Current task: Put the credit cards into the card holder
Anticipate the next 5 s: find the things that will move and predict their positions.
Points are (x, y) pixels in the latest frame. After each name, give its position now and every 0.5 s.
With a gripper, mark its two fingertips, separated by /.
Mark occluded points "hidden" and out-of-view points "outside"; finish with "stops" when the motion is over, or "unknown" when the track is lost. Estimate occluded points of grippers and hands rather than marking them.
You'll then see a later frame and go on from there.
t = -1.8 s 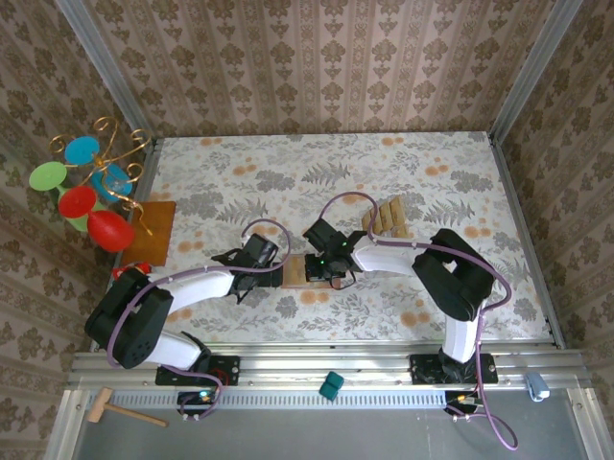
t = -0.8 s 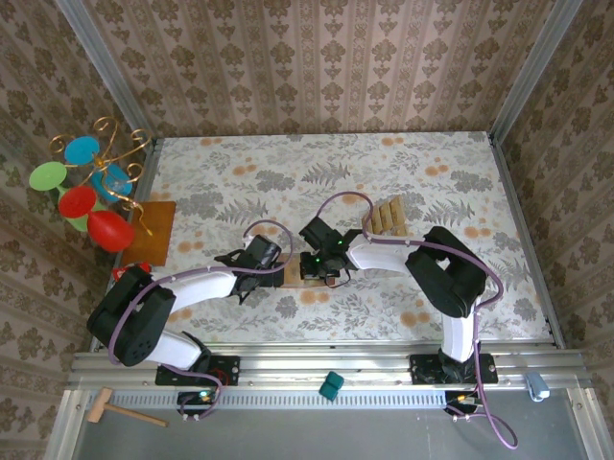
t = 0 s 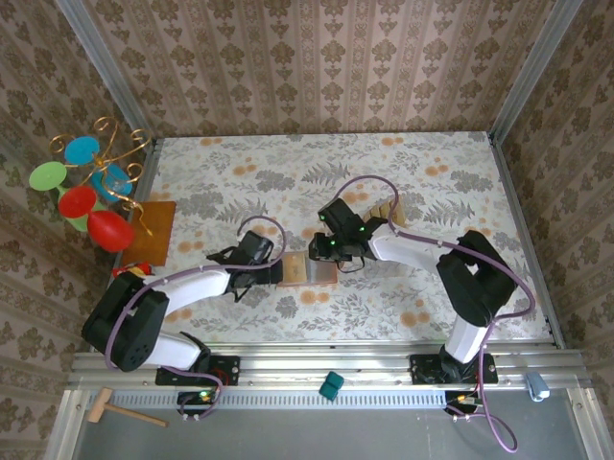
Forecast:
brown leather card holder: (307, 268) (307, 268) (306, 268) (304, 267) (302, 265) (304, 264) (310, 263) (317, 262) stops
robot's left gripper: (242, 270)/(274, 269) (239, 263)/(271, 260) (261, 259)/(289, 257) (272, 259)/(299, 257) (274, 257)/(301, 255) (281, 245)/(307, 243) (294, 248)/(318, 247) (298, 249)/(322, 248) (299, 249)/(323, 249) (301, 247)/(326, 247) (319, 246)/(343, 247)
robot's right gripper: (312, 254)/(318, 255) (321, 262)/(332, 262) (332, 270)/(337, 270) (331, 271)/(335, 271) (328, 270)/(332, 270) (327, 269)/(331, 270) (326, 269)/(330, 269) (339, 246)/(347, 247) (347, 248)/(359, 250) (348, 257)/(349, 257) (343, 255)/(344, 255)

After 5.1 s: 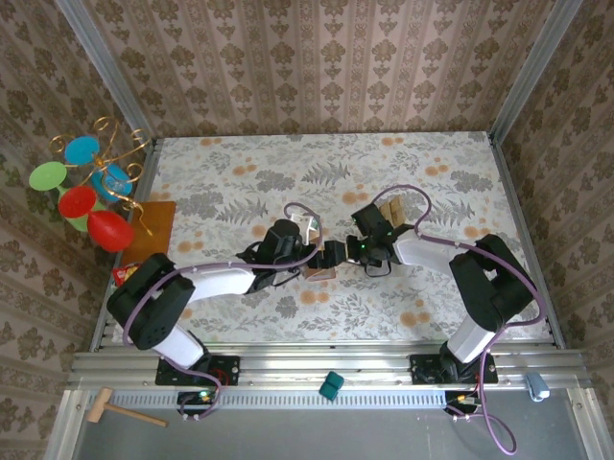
robot's left gripper: (321, 247)/(346, 249) (327, 249)/(351, 250) (322, 249)/(347, 250) (311, 244)/(337, 243) (321, 233)/(346, 232) (326, 246)/(353, 246) (319, 232)/(345, 229) (293, 216)/(320, 211) (272, 221)/(301, 222) (276, 230)/(306, 237) (285, 236)/(314, 246)
robot's right gripper: (346, 257)/(346, 257) (353, 259)/(354, 259) (348, 256)/(359, 258) (345, 247)/(355, 250) (353, 246)/(357, 247) (359, 247)/(362, 248) (354, 251)/(356, 252) (323, 255)/(324, 255) (327, 259)/(328, 259) (330, 266)/(331, 266) (330, 266)/(330, 267)

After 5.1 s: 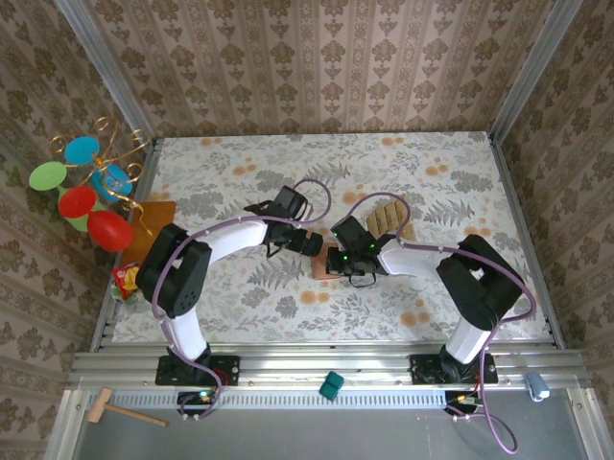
robot's right gripper: (330, 266)/(330, 266) (329, 266)/(330, 266) (329, 266)/(330, 266) (340, 245)/(350, 246) (348, 249)/(356, 250) (349, 251)/(354, 252) (346, 246)/(352, 246) (348, 247)/(351, 247) (346, 248)/(347, 248) (332, 245)/(332, 246) (331, 244)/(332, 244)

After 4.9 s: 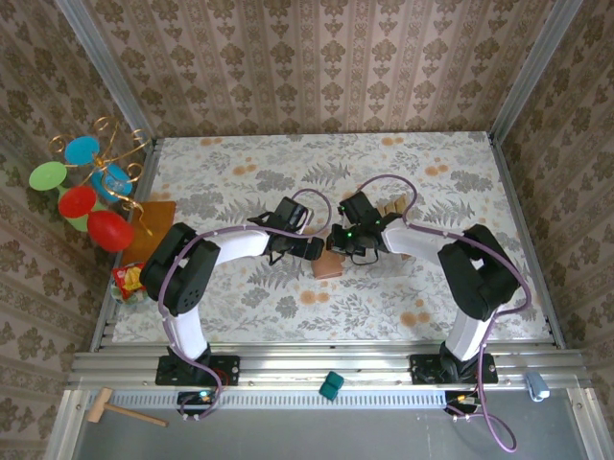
robot's right gripper: (329, 247)/(329, 247) (344, 243)/(351, 244) (344, 249)/(352, 249) (346, 250)/(349, 250) (345, 250)/(350, 250) (345, 248)/(348, 248) (339, 247)/(340, 247) (329, 252)/(330, 252) (329, 252)/(330, 252) (333, 247)/(334, 247) (336, 248)/(337, 248)

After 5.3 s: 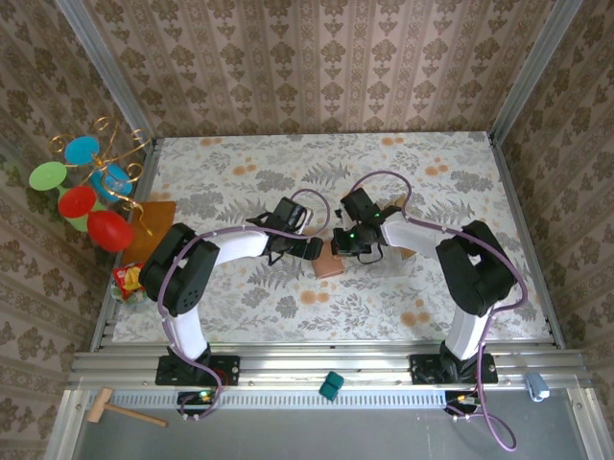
robot's left gripper: (290, 240)/(316, 249) (289, 240)/(316, 249) (289, 240)/(316, 249) (289, 240)/(315, 249) (290, 240)/(315, 249) (288, 239)/(314, 244) (279, 224)/(307, 227) (249, 177)/(280, 177) (204, 201)/(240, 202) (182, 222)/(216, 222) (189, 221)/(222, 223)
robot's right gripper: (334, 251)/(334, 251) (331, 253)/(332, 253) (329, 253)/(330, 253) (329, 254)/(329, 254) (328, 257)/(329, 257) (323, 256)/(328, 256) (309, 238)/(338, 241) (360, 182)/(391, 191) (450, 199)/(485, 215) (447, 219)/(481, 233) (430, 218)/(463, 227)

